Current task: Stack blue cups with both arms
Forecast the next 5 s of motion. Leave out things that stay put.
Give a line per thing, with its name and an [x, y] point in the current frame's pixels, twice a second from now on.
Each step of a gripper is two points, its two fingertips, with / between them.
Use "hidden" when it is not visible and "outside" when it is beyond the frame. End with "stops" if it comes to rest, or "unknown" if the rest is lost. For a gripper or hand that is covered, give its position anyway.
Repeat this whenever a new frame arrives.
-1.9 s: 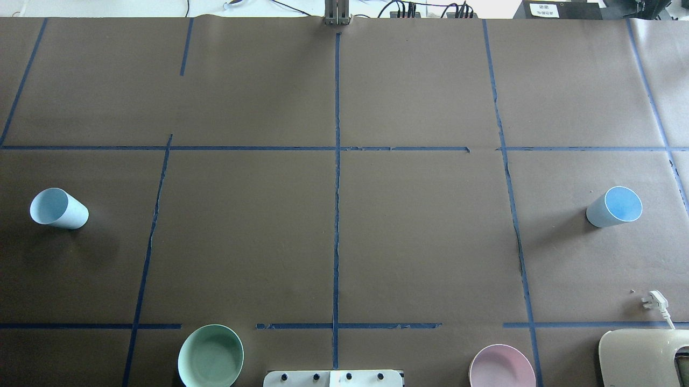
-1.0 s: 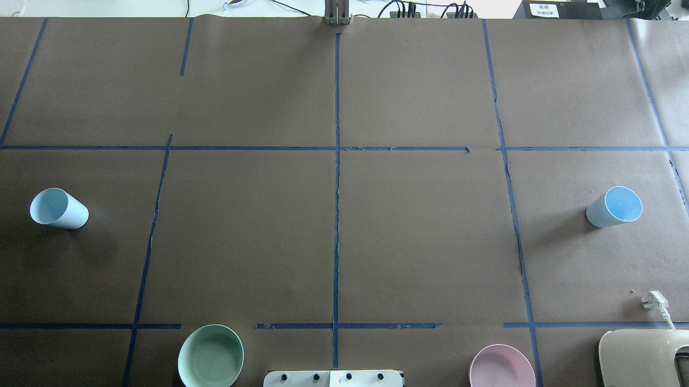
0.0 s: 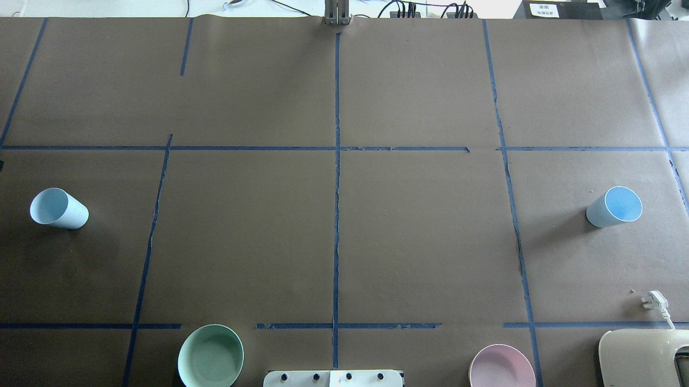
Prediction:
pale blue cup: [59, 209] [59, 209] [59, 209] [62, 209] [91, 195] [172, 169] [304, 188] [332, 202] [336, 209] stops
robot's left gripper: outside/[2, 168] [4, 195]/[45, 196] [16, 211]/[57, 212] [45, 216]/[52, 215] [79, 199]/[80, 199] [178, 176]/[180, 175] [297, 193]/[298, 192] [320, 212]/[321, 212] [319, 218]/[330, 216] [297, 209]/[338, 202] [212, 174]/[256, 175]

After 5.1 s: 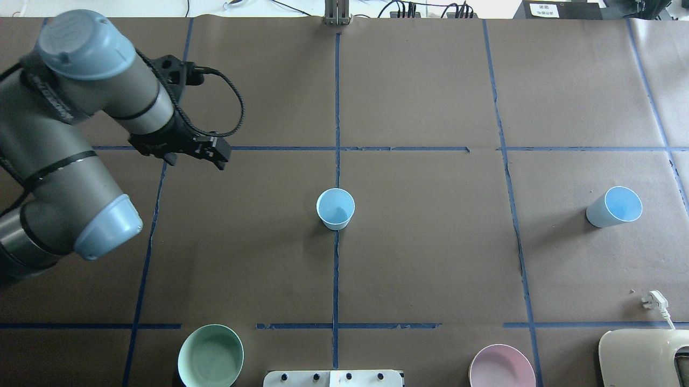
blue cup: [615, 206] [615, 206] [615, 206] [615, 206] [615, 206] [615, 206] [615, 206] [615, 206] [614, 206] [612, 205] [572, 186]
robot's left gripper: [175, 161]/[219, 166] outside/[35, 132] outside outside stops
robot's right gripper: outside outside outside outside [660, 187]/outside [638, 194]/[676, 194] [629, 203]/[667, 202] [618, 210]/[654, 208] [615, 208]/[629, 207] [619, 206]/[620, 206] [575, 178]/[576, 178]

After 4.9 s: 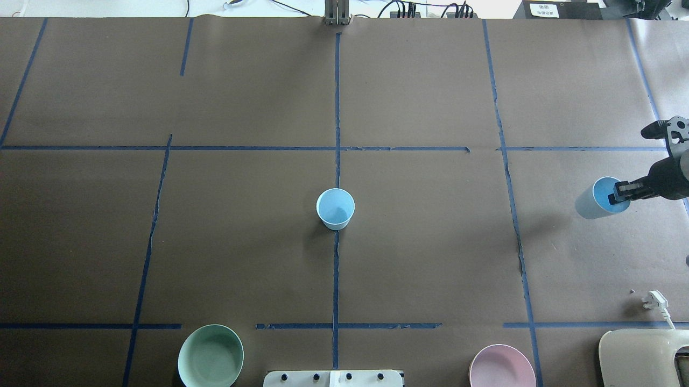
blue cup: [603, 198] [491, 155] [433, 163] [373, 182] [337, 196] [336, 201] stops
robot's right gripper: [596, 189]/[597, 189] [503, 159]/[504, 160] [392, 177]/[394, 178] [359, 199]/[360, 200] [352, 203]/[354, 204] [336, 194]/[363, 203] [375, 155]/[419, 166] [502, 126]/[545, 126] [661, 156]/outside outside outside

